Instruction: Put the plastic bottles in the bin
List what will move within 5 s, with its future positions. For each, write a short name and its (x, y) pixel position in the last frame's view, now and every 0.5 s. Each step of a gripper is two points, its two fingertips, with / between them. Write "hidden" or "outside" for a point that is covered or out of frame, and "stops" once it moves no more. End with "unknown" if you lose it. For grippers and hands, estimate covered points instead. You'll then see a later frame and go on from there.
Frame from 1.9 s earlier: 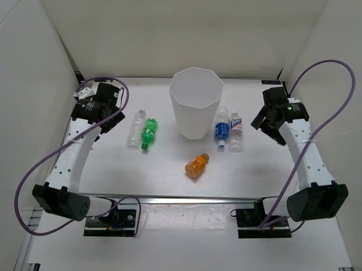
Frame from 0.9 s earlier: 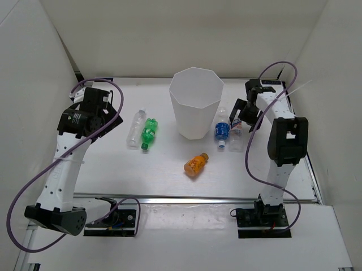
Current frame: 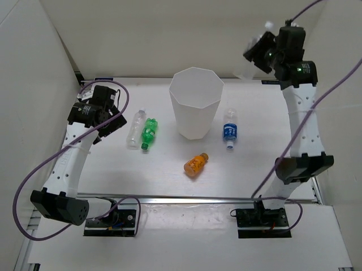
clear bottle with white and red label: (253, 52) (206, 66) hidden hidden hidden hidden hidden hidden hidden hidden hidden
clear bottle with blue label: (230, 128) (226, 127) (230, 128) (226, 128) (231, 126) (236, 104) (203, 97) (199, 108) (199, 105) (199, 105) (197, 112)
clear unlabelled bottle: (136, 129) (136, 129) (136, 129) (136, 129) (136, 129) (136, 129) (136, 129) (136, 129) (134, 125) (132, 122) (129, 105)
robot's left gripper: (101, 138)/(119, 126) (100, 139)/(118, 127) (92, 150)/(111, 138) (95, 144)/(114, 133) (98, 148)/(117, 138) (102, 148)/(121, 137) (104, 146)/(123, 137) (116, 135)/(135, 132) (123, 127)/(141, 125) (128, 126)/(139, 124) (119, 102)/(129, 98)
robot's right gripper: (245, 55)/(254, 62) (193, 63)/(212, 66) (245, 70)/(264, 81) (230, 118)/(246, 126) (224, 125)/(239, 133) (233, 102)/(243, 109) (196, 47)/(217, 52) (201, 70)/(223, 74) (214, 82)/(237, 85) (228, 89)/(251, 93) (228, 91)/(250, 96)

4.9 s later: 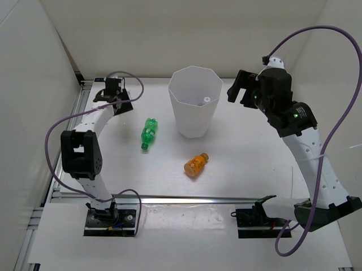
clear unlabelled bottle: (124, 114) (165, 46) (190, 77) (195, 89) stops
green bottle: (149, 133) (149, 133) (149, 133) (149, 133) (149, 133) (149, 128) (151, 80) (188, 42) (205, 81) (210, 93) (210, 93)
robot's left gripper: (120, 112)/(130, 109) (151, 40)/(162, 37) (193, 68)/(211, 67) (128, 83)/(148, 80) (134, 127)/(151, 125) (140, 135)/(155, 133) (144, 76)/(157, 72) (181, 44)/(199, 41) (146, 76)/(167, 71) (105, 107)/(126, 97) (93, 115)/(115, 104)
robot's right gripper: (229, 91)/(251, 95) (225, 91)/(247, 95) (232, 92)/(254, 97) (231, 100)/(253, 106) (225, 105)/(245, 110) (235, 111)/(255, 117) (236, 111)/(256, 117) (233, 110)/(254, 115) (233, 120)/(250, 131) (210, 138)/(222, 153) (198, 150)/(211, 166)

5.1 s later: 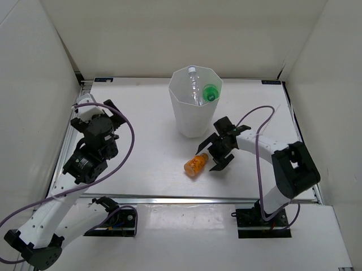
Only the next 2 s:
orange bottle: (196, 165) (201, 169) (216, 110) (203, 85) (196, 94)
robot's left gripper: (93, 117)/(114, 106) (92, 124)/(113, 113) (99, 126)/(120, 116) (110, 129)/(130, 122) (106, 131)/(126, 124)
robot's right gripper: (197, 154)/(210, 169) (198, 162)/(207, 173) (210, 101)/(221, 113) (196, 73)/(210, 78) (189, 72)/(211, 72)

